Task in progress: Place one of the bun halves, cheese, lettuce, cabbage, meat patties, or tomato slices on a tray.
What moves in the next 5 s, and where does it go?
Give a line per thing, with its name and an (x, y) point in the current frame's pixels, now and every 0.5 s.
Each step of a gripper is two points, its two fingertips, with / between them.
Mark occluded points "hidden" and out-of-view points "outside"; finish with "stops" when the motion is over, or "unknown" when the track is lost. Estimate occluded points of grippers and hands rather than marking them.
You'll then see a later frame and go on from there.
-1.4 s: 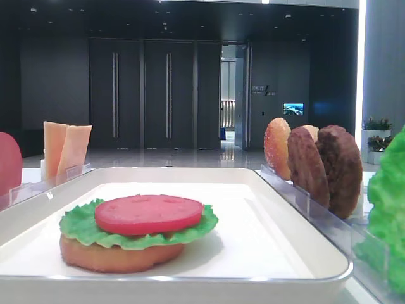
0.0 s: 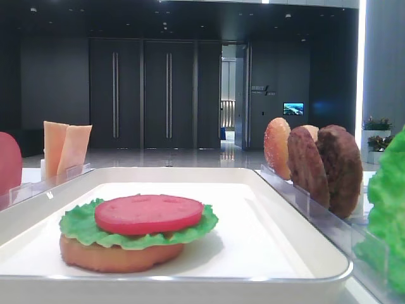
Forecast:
robot's right gripper: outside outside outside outside outside (363, 2)/outside (313, 6)/(367, 17) (272, 72)/(327, 79) (260, 91)/(316, 98) (248, 113)/(301, 121) (252, 134)/(305, 140)

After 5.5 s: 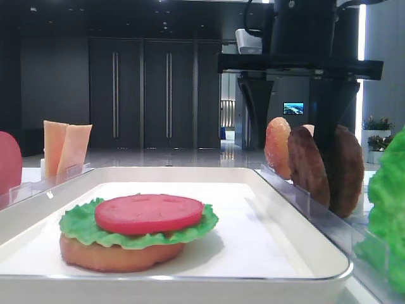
brown meat patty: (309, 168) (310, 169) (318, 170) (318, 158) (297, 113) (269, 83) (222, 93) (176, 103) (161, 125) (139, 152) (120, 171)
robot's right gripper: (250, 146)/(301, 152) (276, 149)/(301, 150) (293, 150)/(304, 149) (303, 146)/(315, 146) (261, 87)/(272, 88) (263, 23)/(275, 27) (205, 8)/(216, 16) (165, 55)/(175, 65) (149, 78)/(160, 88) (123, 96)/(133, 108) (112, 109)/(122, 120)

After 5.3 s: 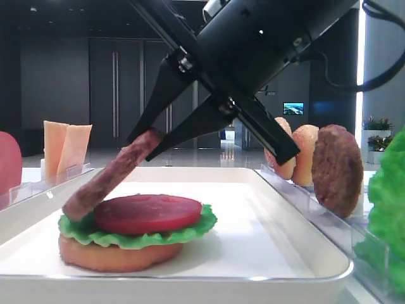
brown meat patty: (112, 175) (112, 174) (117, 179) (125, 187) (132, 196) (135, 201) stops
robot's right gripper: (105, 121)/(115, 132) (104, 120)/(114, 131) (109, 123)/(120, 136) (103, 118)/(137, 151) (101, 117)/(152, 163) (107, 111)/(160, 155) (135, 115)/(190, 155) (121, 62)/(182, 112) outside/(240, 33) outside/(307, 1) (391, 16)/outside

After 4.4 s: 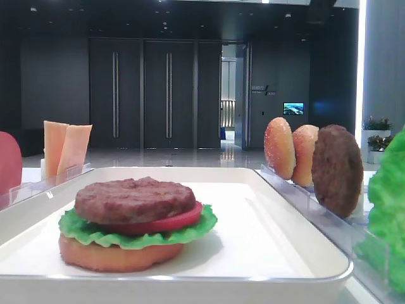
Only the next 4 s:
robot's right gripper: outside (375, 13)/outside outside outside stops

